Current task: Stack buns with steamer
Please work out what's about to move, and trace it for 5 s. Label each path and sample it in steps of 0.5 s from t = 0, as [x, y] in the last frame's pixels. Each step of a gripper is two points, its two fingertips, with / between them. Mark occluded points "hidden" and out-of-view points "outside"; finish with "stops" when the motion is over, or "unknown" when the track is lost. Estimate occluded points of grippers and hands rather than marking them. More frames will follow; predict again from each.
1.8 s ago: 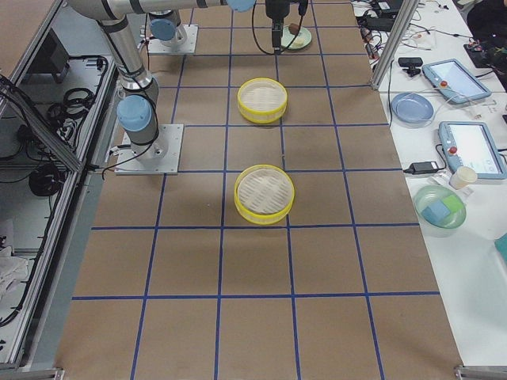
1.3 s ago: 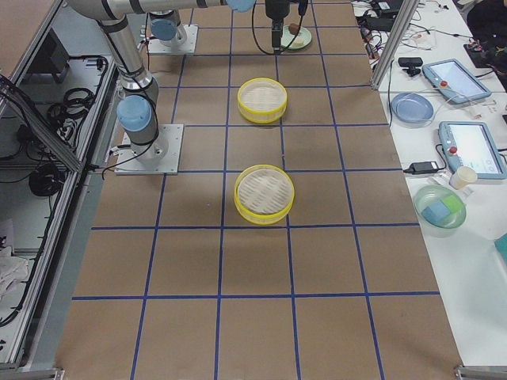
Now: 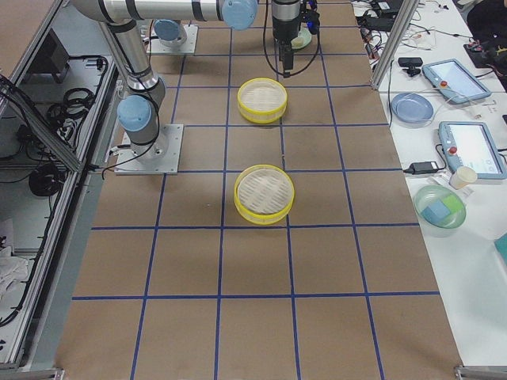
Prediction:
yellow steamer tray: [264, 194] [264, 194] [264, 194] [264, 194] [264, 194] [265, 194] [266, 195] [270, 174] [273, 144] [271, 117] [269, 91]
white bun: [303, 32] hidden hidden [303, 32] [296, 43] [285, 59] [274, 76] [268, 84] [266, 86] hidden hidden
robot's left gripper: [293, 29]/[296, 38] [295, 35]/[298, 43] [296, 41]/[297, 43] [301, 34]/[302, 34] [297, 36]/[297, 36] [279, 60]/[279, 61] [269, 78]/[269, 79] [268, 72]/[272, 81] [281, 48]/[286, 58] [292, 11]/[297, 20] outside/[294, 7]
robot's right gripper: [282, 62]/[286, 78] [279, 104]/[285, 121] [276, 156]/[282, 176] [269, 194]/[272, 215] [266, 207]/[269, 226] [266, 214]/[267, 226] [267, 219]/[267, 221] [274, 206]/[274, 208] [277, 150]/[277, 151] [271, 104]/[271, 106] [268, 102]/[268, 104]

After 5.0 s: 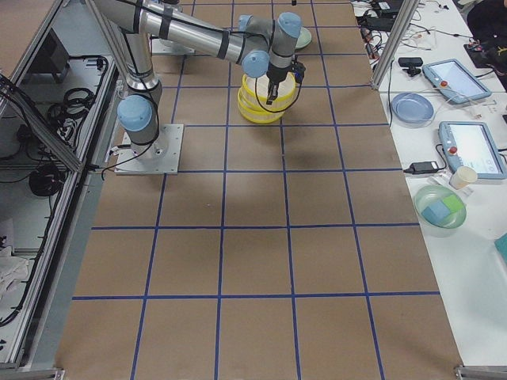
brown bun: hidden [294, 28] [294, 28] [295, 29] [295, 29] [299, 23] [297, 19] [294, 17] [285, 26] [273, 47] [265, 68]
robot's left gripper: outside/[294, 7] [291, 12]/[294, 20] [290, 20]/[294, 28] [291, 26]/[293, 31] [293, 28]/[295, 31] [297, 25]/[297, 25] [297, 16]/[298, 16] [291, 11]/[291, 12] [283, 25]/[284, 26] [272, 45]/[272, 46] [263, 64]/[263, 65]
robot's right gripper: [268, 102]/[268, 104] [268, 104]/[268, 105] [268, 104]/[268, 106] [267, 103]/[267, 105] [267, 103]/[267, 104] [266, 104]/[266, 105] [265, 105]/[265, 106] [266, 97]/[268, 106] [275, 73]/[279, 87] [277, 41]/[281, 56] [279, 37]/[282, 51]

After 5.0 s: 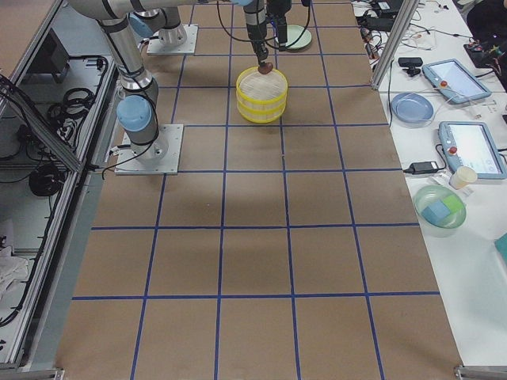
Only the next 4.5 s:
brown bun: [265, 68] [267, 74] [268, 79] stops
robot's left gripper: [262, 64]/[263, 66] [258, 63]/[264, 72] [275, 40]/[279, 49] [282, 6]/[285, 15] outside outside outside stops

